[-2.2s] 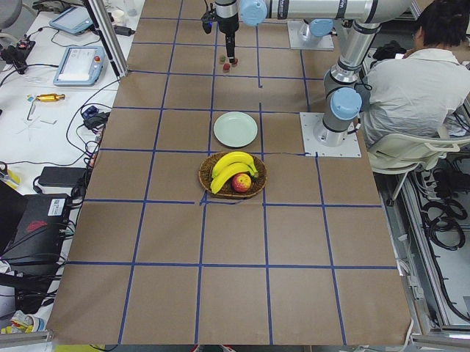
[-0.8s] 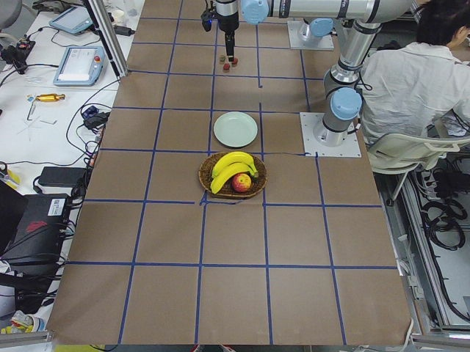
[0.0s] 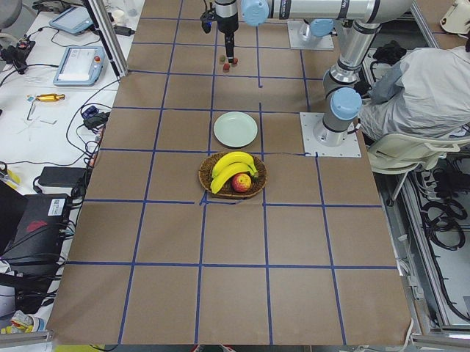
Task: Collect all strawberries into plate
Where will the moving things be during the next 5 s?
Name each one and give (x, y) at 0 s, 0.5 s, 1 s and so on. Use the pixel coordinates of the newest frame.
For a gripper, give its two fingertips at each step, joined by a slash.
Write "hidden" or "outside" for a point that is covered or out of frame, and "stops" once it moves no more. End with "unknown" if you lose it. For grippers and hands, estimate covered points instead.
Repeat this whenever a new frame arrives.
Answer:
robot's right gripper: outside outside (227, 3)/outside (227, 13)/(228, 4) (223, 31)/(226, 21) (219, 45)/(225, 36) (213, 51)/(222, 43) (213, 57)/(222, 49) (214, 60)/(224, 52) (216, 62)/(225, 54) (220, 63)/(224, 59)

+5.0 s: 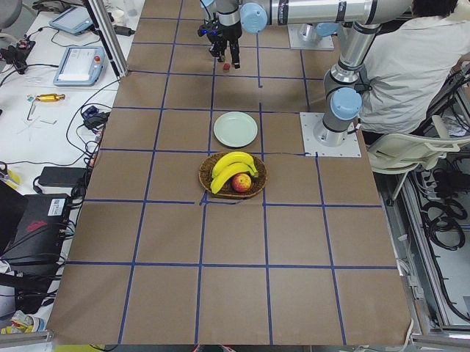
small strawberry: (222, 59) (221, 55) (223, 61) (226, 69) (229, 77) stops
robot's right gripper: (220, 63)/(224, 58) (219, 58)/(222, 55) (216, 53)/(218, 50) (224, 70)/(226, 66) (228, 81)/(230, 77) (229, 84)/(231, 79) (227, 73)/(231, 64) (230, 55)/(229, 44) (239, 55)/(233, 46) (239, 61)/(233, 53) (238, 65)/(233, 58)

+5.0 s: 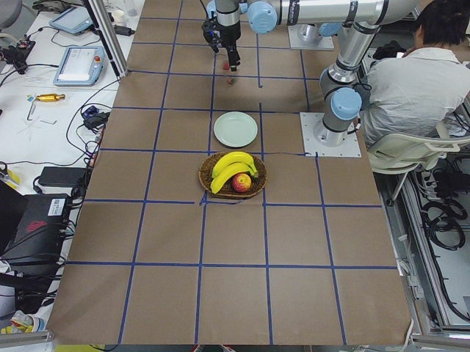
small strawberry: (235, 61) hidden hidden hidden hidden hidden (230, 82) (231, 89) (231, 94) stops
robot's right gripper: (238, 65)/(233, 58) (238, 66)/(234, 60) (237, 64)/(234, 61) (235, 54)/(233, 51) (231, 61)/(230, 58) (233, 76)/(232, 73) (233, 84)/(232, 80) (234, 87)/(233, 83) (234, 86)/(232, 78) (229, 65)/(226, 54) (227, 52)/(227, 41)

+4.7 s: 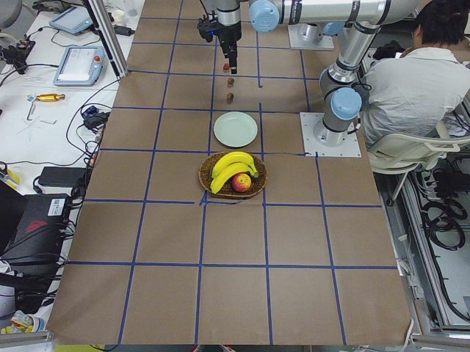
red strawberry: (226, 67) (226, 67) (226, 67) (226, 67) (226, 67) (226, 67) (226, 67) (226, 67) (225, 66) (223, 64) (220, 59)
robot's right gripper: (227, 55)/(225, 44) (228, 55)/(227, 45) (230, 65)/(228, 56) (229, 68)/(227, 60) (229, 68)/(227, 60) (229, 69)/(227, 61) (229, 69)/(227, 61) (229, 69)/(227, 63) (229, 70)/(227, 65) (227, 67)/(225, 64) (221, 59)/(220, 55)

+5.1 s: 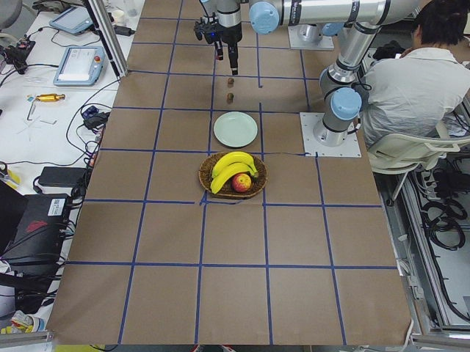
red strawberry: (219, 57) (221, 66) (223, 76) (225, 84) (226, 87) stops
robot's left gripper: (235, 76)/(235, 63) (235, 75)/(234, 62) (235, 75)/(234, 62) (235, 75)/(234, 62) (235, 75)/(234, 62) (235, 75)/(234, 62) (235, 75)/(234, 62) (235, 75)/(234, 62) (235, 75)/(233, 62) (231, 66)/(230, 53) (225, 78)/(226, 64)
robot's right gripper: (221, 60)/(221, 57) (225, 73)/(225, 69) (227, 81)/(226, 78) (228, 86)/(227, 83) (230, 89)/(229, 85) (230, 89)/(228, 79) (226, 61)/(225, 50) (222, 21)/(222, 10) outside outside outside

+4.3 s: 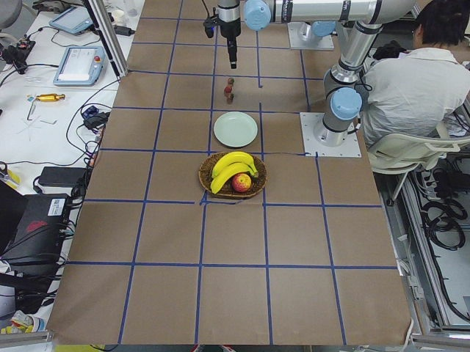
small strawberry: (230, 96) (230, 96) (230, 96) (230, 96) (230, 96) (230, 96) (230, 96) (228, 95) (227, 93) (226, 98) (228, 111)
robot's left gripper: (234, 70)/(233, 58) (228, 70)/(228, 56) (222, 85)/(226, 72) (222, 91)/(231, 79) (224, 93)/(234, 80) (225, 98)/(235, 86) (226, 101)/(236, 89) (228, 100)/(235, 92) (228, 99)/(231, 95) (220, 101)/(224, 96) (219, 124)/(223, 120)
robot's right gripper: outside outside (233, 1)/outside (233, 5)/outside (234, 9)/outside (234, 15)/(235, 5) stops

